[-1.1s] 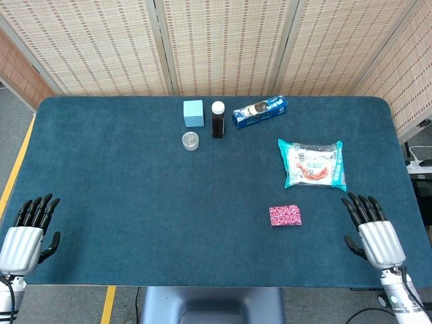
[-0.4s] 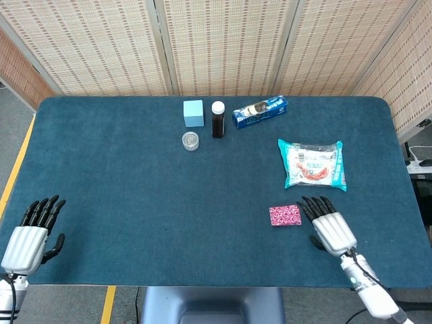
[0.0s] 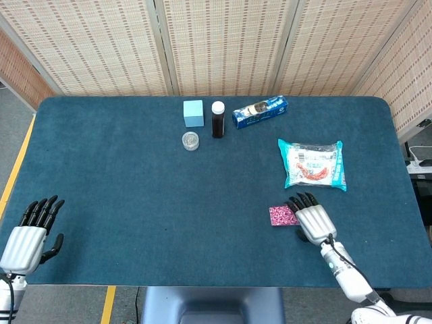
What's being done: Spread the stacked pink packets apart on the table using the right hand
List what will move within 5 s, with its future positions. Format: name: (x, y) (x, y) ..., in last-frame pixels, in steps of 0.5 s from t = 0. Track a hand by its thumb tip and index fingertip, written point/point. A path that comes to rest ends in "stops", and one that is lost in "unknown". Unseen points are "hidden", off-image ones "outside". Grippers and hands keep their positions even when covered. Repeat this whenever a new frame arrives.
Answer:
pink patterned packet: (285, 215) (285, 215) (285, 215) (285, 216) (284, 214) (272, 212) (247, 214) (241, 215) stops
right robot hand: (298, 231)/(286, 202) (290, 227)/(280, 201) (288, 227)/(279, 202) (288, 225)/(279, 202) (285, 224)/(278, 200) (274, 222)/(267, 198) (251, 225)/(240, 200) (257, 226)/(241, 197) (281, 226)/(266, 198) (290, 227)/(277, 201) (289, 227)/(277, 202)

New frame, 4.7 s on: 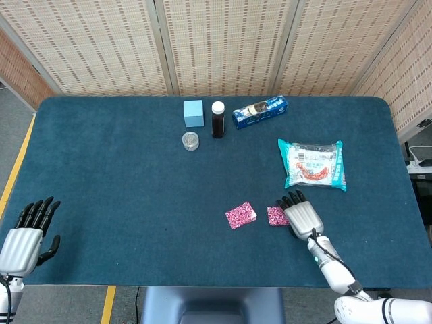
pink patterned packet: (283, 215) (283, 215) (283, 216) (283, 216) (283, 216) (282, 216) (276, 220) (261, 242) (259, 246) stops
right robot hand: (290, 227)/(277, 201) (288, 227)/(277, 203) (287, 227)/(277, 204) (286, 227)/(277, 204) (286, 227)/(277, 204) (286, 227)/(277, 203) (280, 231)/(271, 207) (265, 250)/(254, 228) (266, 251)/(251, 224) (297, 241)/(287, 207) (356, 229)/(367, 191)

